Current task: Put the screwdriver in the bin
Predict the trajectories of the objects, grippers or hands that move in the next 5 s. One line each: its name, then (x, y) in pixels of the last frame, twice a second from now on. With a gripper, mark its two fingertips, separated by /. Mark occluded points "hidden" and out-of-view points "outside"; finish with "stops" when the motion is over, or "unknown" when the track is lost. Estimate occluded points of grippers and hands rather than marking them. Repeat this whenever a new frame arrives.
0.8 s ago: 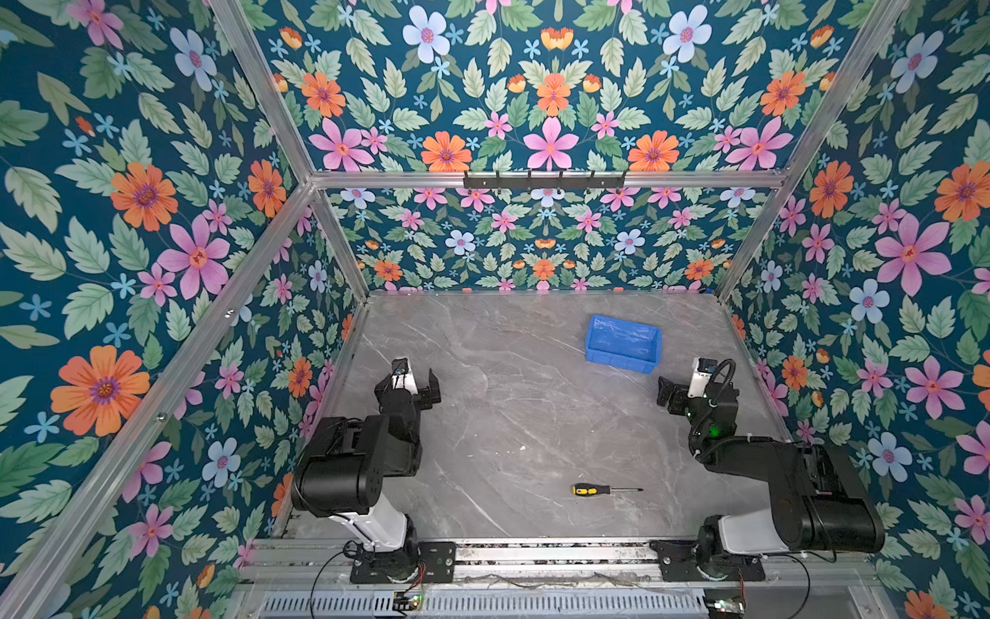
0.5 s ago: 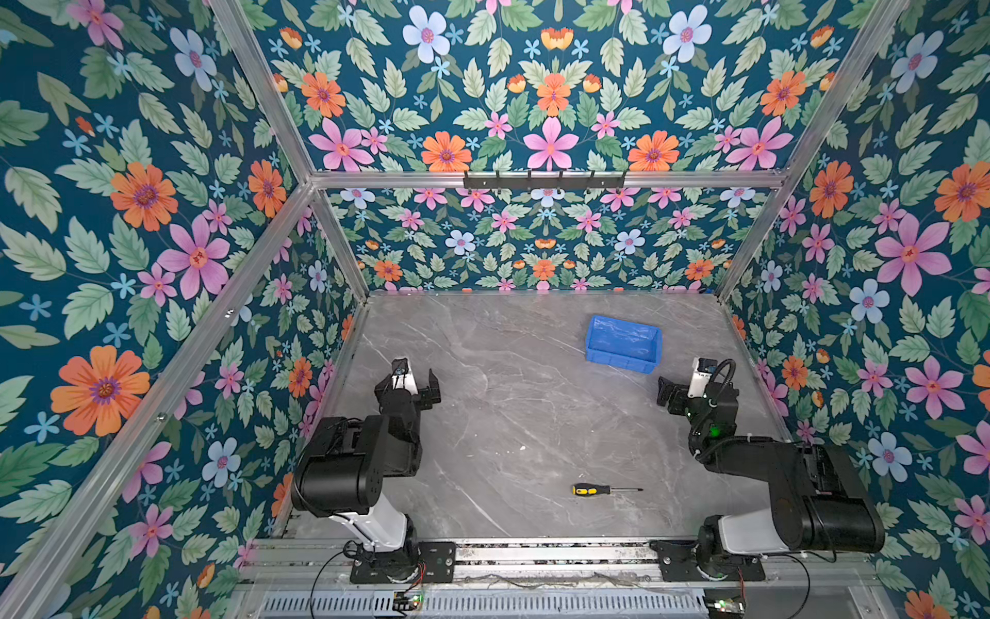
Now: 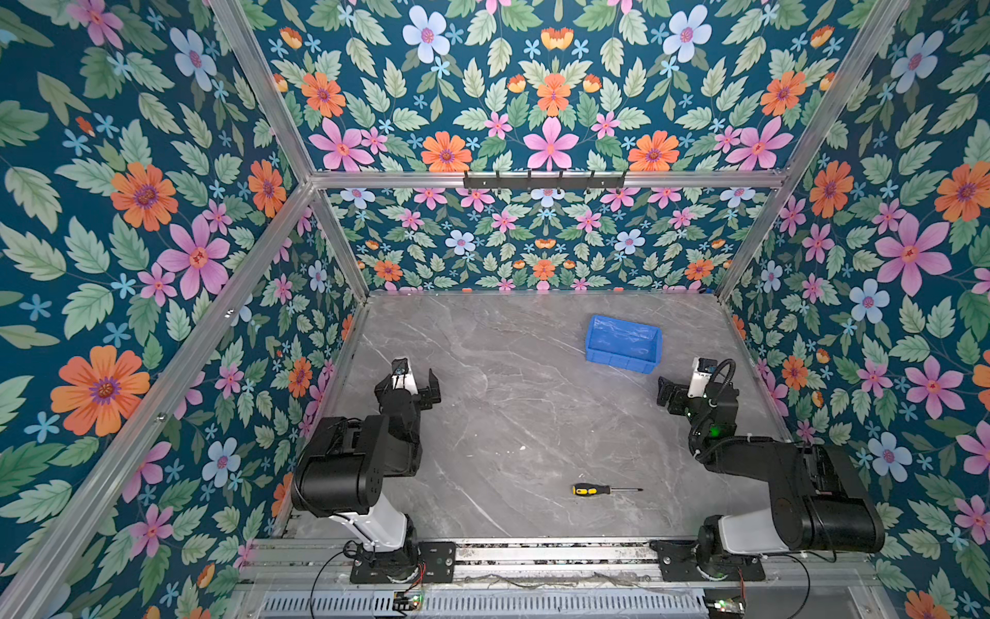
yellow and black screwdriver: (603, 489) (603, 489) (603, 489) (603, 489) (603, 489) (603, 489) (603, 489) (603, 487) (605, 483) (614, 461) hidden
left gripper: (388, 373)/(432, 368) (390, 371)/(433, 368) (434, 352)/(471, 371) (472, 366)/(497, 401) (500, 397)/(513, 443) (514, 419)/(520, 469) (515, 427)/(521, 479) (513, 431)/(520, 483) (510, 433)/(518, 484) (515, 427)/(521, 478) (522, 404)/(536, 452)
right gripper: (659, 376)/(701, 381) (661, 371)/(702, 374) (647, 383)/(687, 374) (631, 410)/(667, 388) (609, 461)/(628, 426) (593, 493)/(600, 457) (587, 496)/(591, 470) (588, 490)/(591, 474) (591, 486)/(594, 472) (605, 467)/(608, 453) (613, 421)/(617, 408)

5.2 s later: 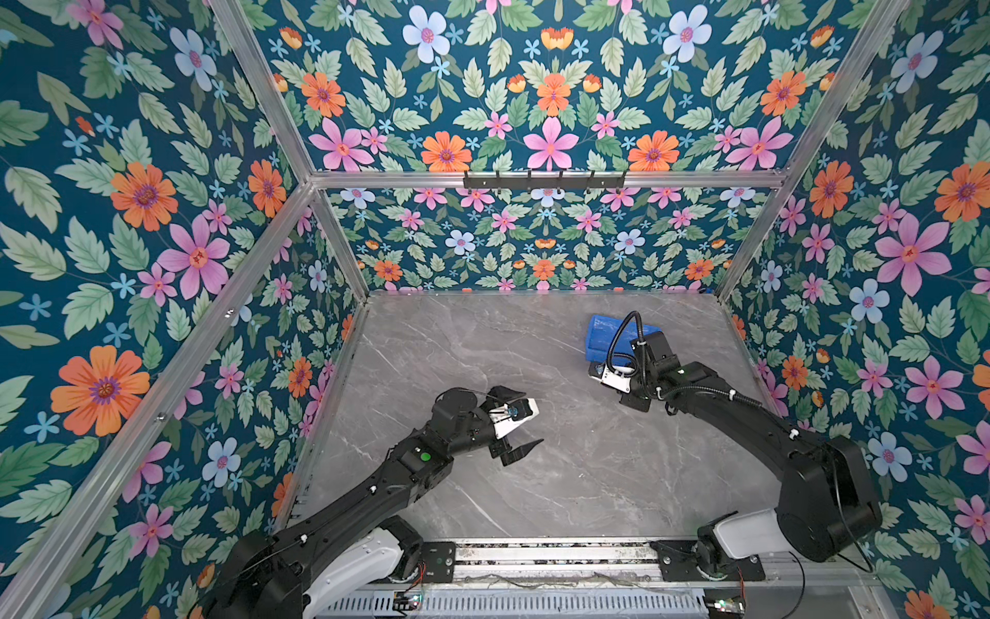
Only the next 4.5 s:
left gripper: (526, 393)/(543, 439) (528, 376)/(553, 414) (533, 369)/(561, 404) (530, 368)/(559, 402) (526, 366)/(556, 399) (490, 366)/(525, 389) (439, 367)/(481, 376) (406, 382)/(449, 386) (390, 371)/(433, 370) (387, 373)/(428, 368)
right gripper: (617, 399)/(622, 387) (615, 366)/(619, 355) (610, 348)/(615, 337) (608, 351)/(614, 335) (606, 343)/(617, 325) (612, 353)/(634, 336) (623, 374)/(657, 360) (649, 383)/(689, 381) stops

